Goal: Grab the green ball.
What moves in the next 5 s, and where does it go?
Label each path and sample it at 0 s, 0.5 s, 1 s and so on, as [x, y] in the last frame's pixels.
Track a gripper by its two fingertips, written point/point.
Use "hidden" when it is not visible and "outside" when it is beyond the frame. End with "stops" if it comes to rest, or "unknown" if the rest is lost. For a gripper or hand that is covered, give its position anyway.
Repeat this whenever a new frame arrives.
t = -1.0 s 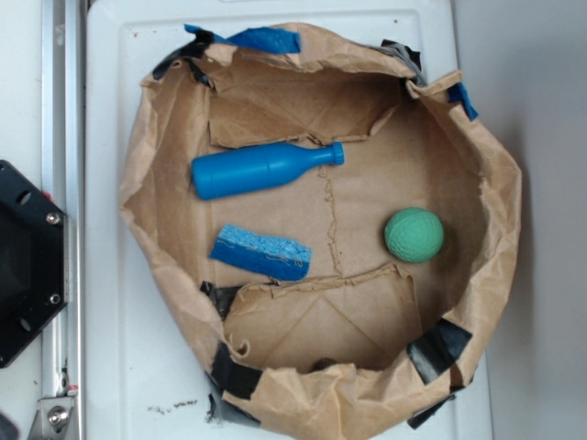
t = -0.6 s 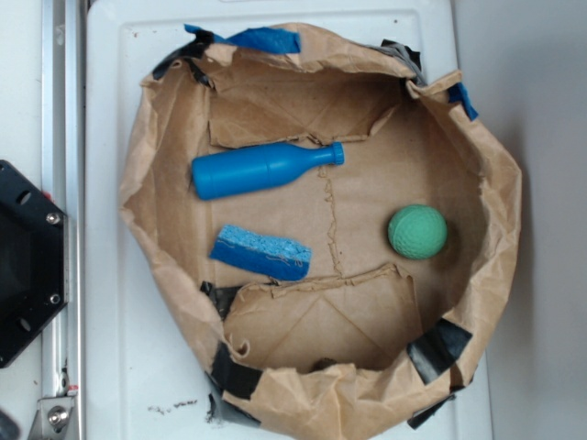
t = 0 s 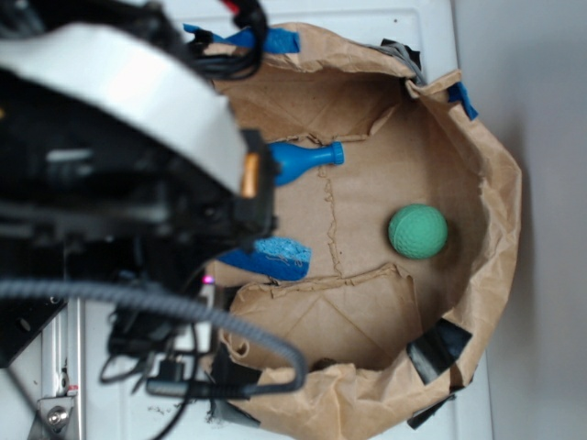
robot's right gripper: [219, 168]/[208, 303] [335, 152]/[299, 267] [337, 151]/[301, 266] [368, 169]/[336, 259] [386, 199]/[358, 283] [396, 209]/[376, 291] [405, 203]/[386, 284] [404, 192]/[387, 271] [411, 202]/[394, 280] [419, 206]/[403, 281] [423, 215]/[414, 264]

